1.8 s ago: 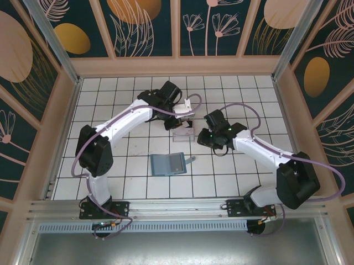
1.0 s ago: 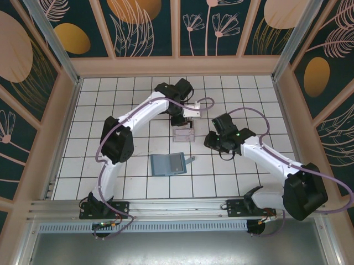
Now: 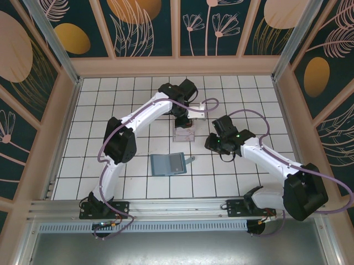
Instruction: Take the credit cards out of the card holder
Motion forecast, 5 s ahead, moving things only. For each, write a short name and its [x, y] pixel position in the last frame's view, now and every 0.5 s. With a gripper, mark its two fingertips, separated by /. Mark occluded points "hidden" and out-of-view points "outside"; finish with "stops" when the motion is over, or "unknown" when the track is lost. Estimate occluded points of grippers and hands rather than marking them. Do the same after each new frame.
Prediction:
robot's left gripper: [189, 126]/[189, 126] [188, 127]/[188, 127] [185, 126]/[185, 126] [183, 128]/[183, 128] [186, 120]/[186, 124] [179, 112]/[182, 116] [165, 114]/[171, 116] [168, 124]/[173, 124] [174, 145]/[179, 146] [181, 161]/[186, 161] [183, 163]/[188, 162]
robot's right gripper: [208, 145]/[213, 146] [208, 145]/[213, 147] [208, 145]/[213, 146] [207, 144]/[212, 146] [207, 144]/[212, 145] [199, 147]/[204, 149] [191, 154]/[195, 155] [190, 157]/[192, 158] [190, 157]/[194, 157] [201, 148]/[205, 149] [202, 150]/[206, 151]

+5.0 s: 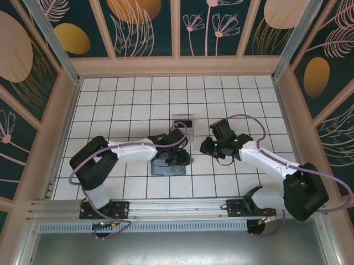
robot's left gripper: [183, 163]/[188, 162] [181, 164]/[185, 163] [181, 163]/[185, 163] [178, 163]/[183, 163] [173, 161]/[179, 161] [173, 160]/[178, 160] [178, 160]/[184, 159] [181, 161]/[186, 159] [178, 160]/[183, 159] [174, 160]/[180, 159] [170, 159]/[177, 159]

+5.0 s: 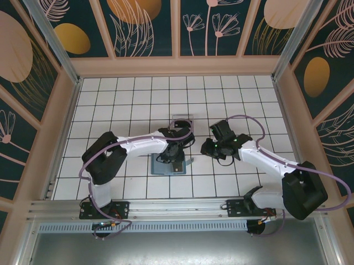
robot's left gripper: [170, 159]/[177, 159] [166, 157]/[173, 158] [164, 159]/[171, 160] [158, 159]/[165, 160] [147, 167]/[154, 168] [147, 169]/[154, 169] [152, 159]/[159, 158] [171, 155]/[176, 154] [176, 160]/[179, 159] [169, 162]/[172, 162] [168, 162]/[170, 162]
robot's right gripper: [203, 151]/[207, 152] [204, 152]/[208, 153] [205, 153]/[208, 154] [204, 153]/[208, 154] [200, 152]/[203, 153] [186, 153]/[193, 154] [188, 156]/[188, 156] [193, 158]/[193, 158] [193, 157]/[199, 158] [192, 157]/[198, 158] [195, 160]/[196, 161]

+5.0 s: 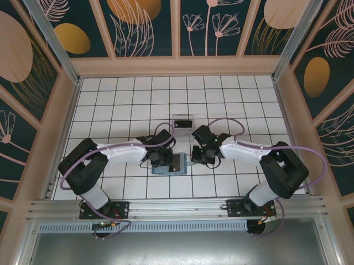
robot's left gripper: [168, 162]/[170, 162] [168, 158]/[171, 158] [174, 154]/[177, 153] [169, 161]/[172, 160] [168, 161]/[172, 160] [168, 160]/[172, 158] [167, 162]/[171, 160] [168, 162]/[172, 161] [169, 162]/[171, 161] [168, 161]/[169, 161] [164, 161]/[165, 161]
robot's right gripper: [195, 160]/[196, 161] [194, 157]/[199, 158] [185, 153]/[190, 154] [181, 159]/[186, 160] stops

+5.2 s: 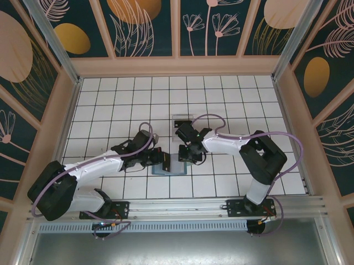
black credit card: [166, 162] [165, 152] [172, 137] [178, 128] [182, 123] stops
robot's left gripper: [163, 158]/[163, 158] [164, 148]/[164, 148] [170, 134]/[170, 134] [177, 123]/[177, 123] [184, 117]/[184, 117] [184, 120]/[184, 120] [185, 120]/[185, 123] [187, 112]/[187, 118] [180, 101]/[185, 107] [166, 102]/[174, 105] [168, 128]/[173, 128]
robot's right gripper: [182, 160]/[187, 160] [185, 156]/[189, 157] [194, 147]/[198, 148] [204, 144]/[209, 145] [210, 146]/[214, 147] [211, 146]/[215, 148] [211, 146]/[215, 148] [210, 147]/[214, 148] [203, 149]/[208, 150] [196, 151]/[201, 152] [193, 153]/[198, 154]

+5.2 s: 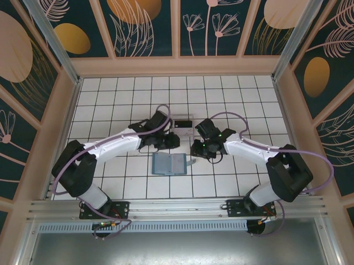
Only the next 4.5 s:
robot's left gripper: [174, 145]/[178, 144] [183, 160]/[188, 159] [183, 163]/[188, 162] [181, 163]/[187, 162] [176, 163]/[182, 162] [173, 164]/[180, 164] [169, 161]/[176, 163] [177, 164]/[184, 165] [180, 165]/[187, 166] [179, 163]/[187, 164]
robot's right gripper: [193, 153]/[198, 154] [200, 150]/[204, 151] [202, 151]/[206, 153] [202, 151]/[207, 152] [202, 152]/[207, 153] [205, 154]/[209, 155] stops

